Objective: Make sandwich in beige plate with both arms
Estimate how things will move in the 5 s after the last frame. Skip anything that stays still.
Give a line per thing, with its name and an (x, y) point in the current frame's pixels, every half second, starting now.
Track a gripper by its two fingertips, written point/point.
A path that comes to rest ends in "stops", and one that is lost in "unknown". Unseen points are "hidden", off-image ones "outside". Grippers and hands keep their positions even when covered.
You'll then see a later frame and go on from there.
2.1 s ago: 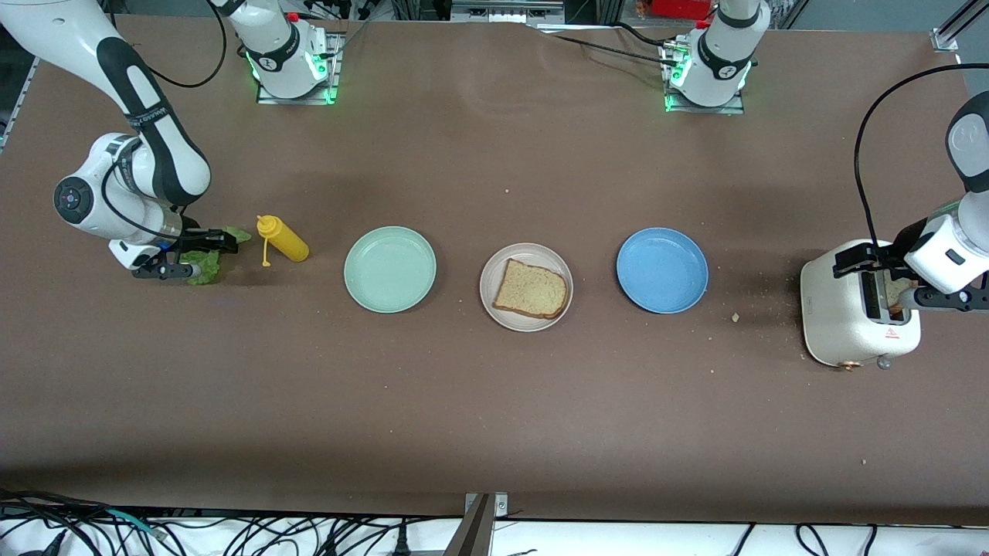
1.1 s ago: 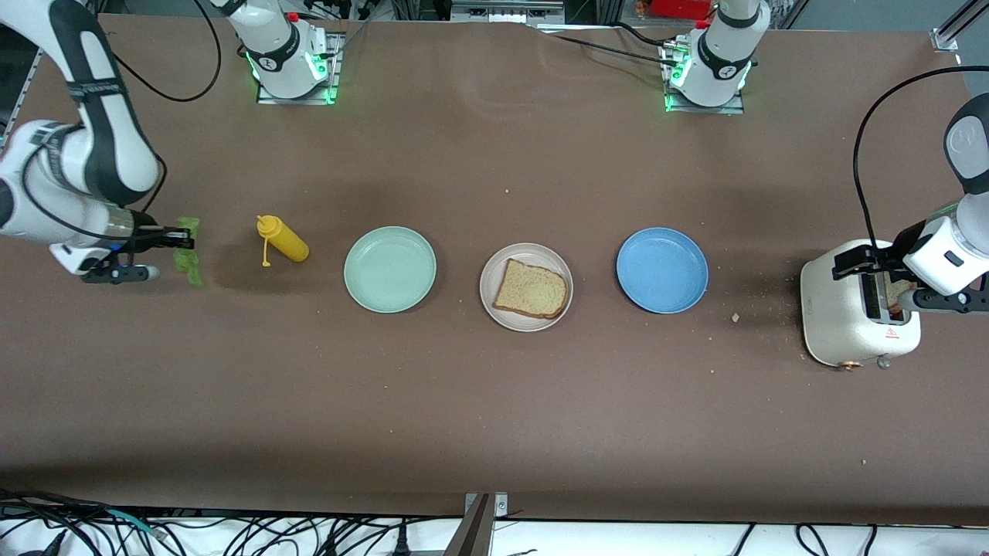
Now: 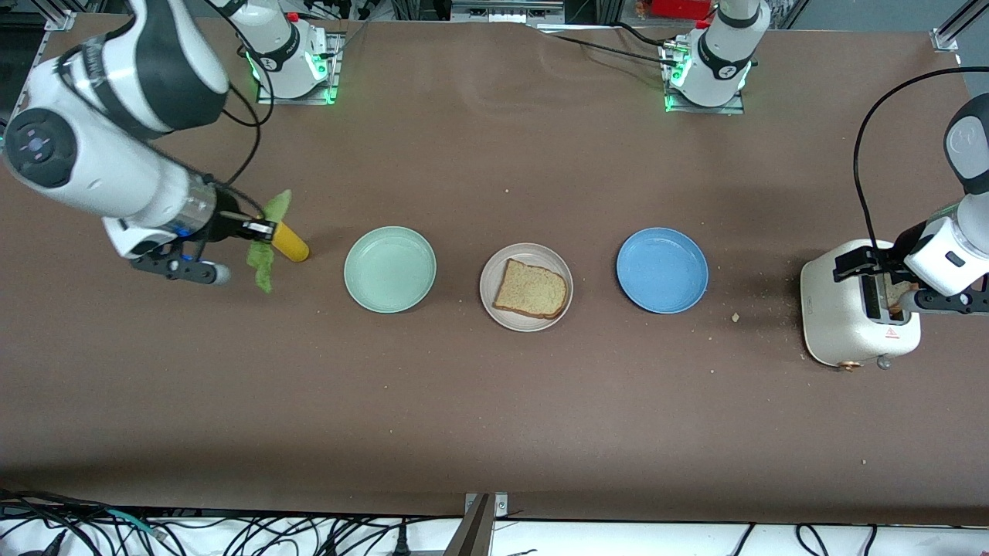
green lettuce leaf: (267, 242) (371, 244) (445, 266) (501, 286) (507, 287) (515, 286) (516, 295) stops
robot's left gripper: (837, 276)/(890, 278) (837, 276)/(890, 279) (837, 276)/(890, 279) (837, 277)/(891, 279) (837, 277)/(891, 279) (837, 277)/(891, 279) (838, 277)/(891, 280) (838, 277)/(891, 280) (842, 278)/(895, 280) (899, 267)/(952, 272) (907, 267)/(957, 273)
robot's right gripper: (267, 238)/(269, 239) (374, 240)/(376, 241) (446, 262)/(447, 263) (502, 284)/(503, 285) (510, 280)/(510, 281) (509, 269)/(516, 283) (504, 262)/(521, 300) (442, 248)/(471, 284) (305, 240)/(348, 267) (169, 251)/(217, 265) (128, 258)/(177, 267)

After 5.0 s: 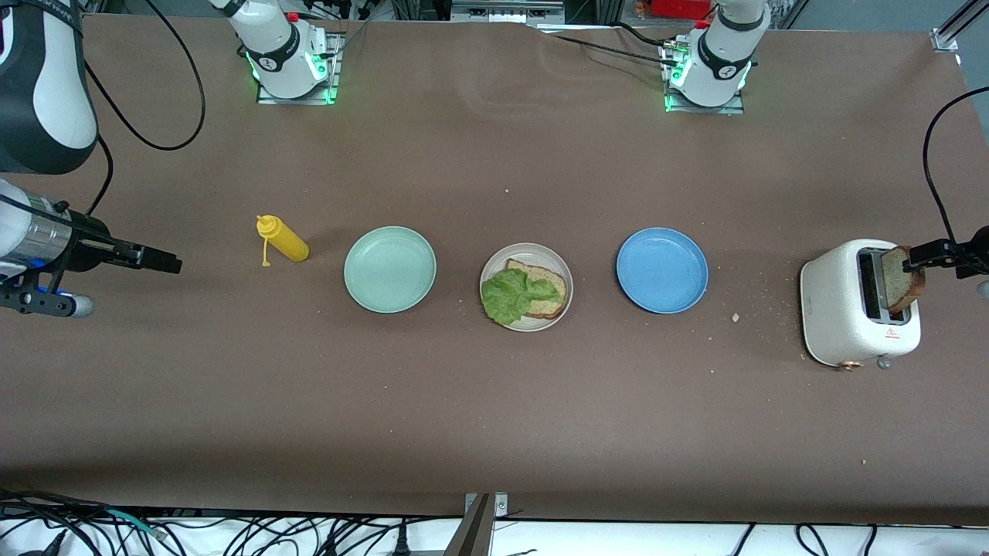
slice of bread: (901, 280) (902, 279) (910, 276) (916, 267) (815, 267) (687, 261) (587, 254) (544, 263) (525, 269) (529, 272) (533, 275)
robot's left gripper: (907, 267)/(957, 273) (897, 272)/(929, 276) (909, 270)/(915, 271) (946, 254)/(950, 255) (837, 255)/(840, 257) (694, 259)/(696, 261) (601, 252)/(602, 254) (556, 263)/(558, 265) (535, 266)/(537, 267) (538, 272)/(550, 278) (560, 289)/(580, 298)

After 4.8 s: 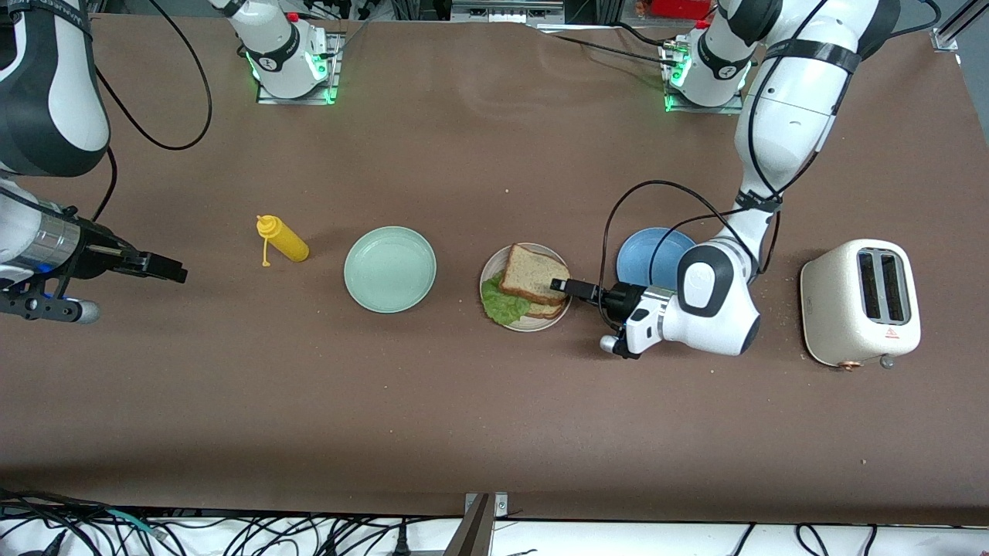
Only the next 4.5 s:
robot's left gripper: (551, 282)/(571, 291) (610, 314)/(635, 319) (693, 324)/(730, 324) (740, 333)/(779, 331) (787, 328)/(834, 328) (814, 295)/(866, 296) (822, 257)/(876, 259) (803, 225)/(857, 231) (797, 203)/(856, 208) (838, 196)/(906, 202)

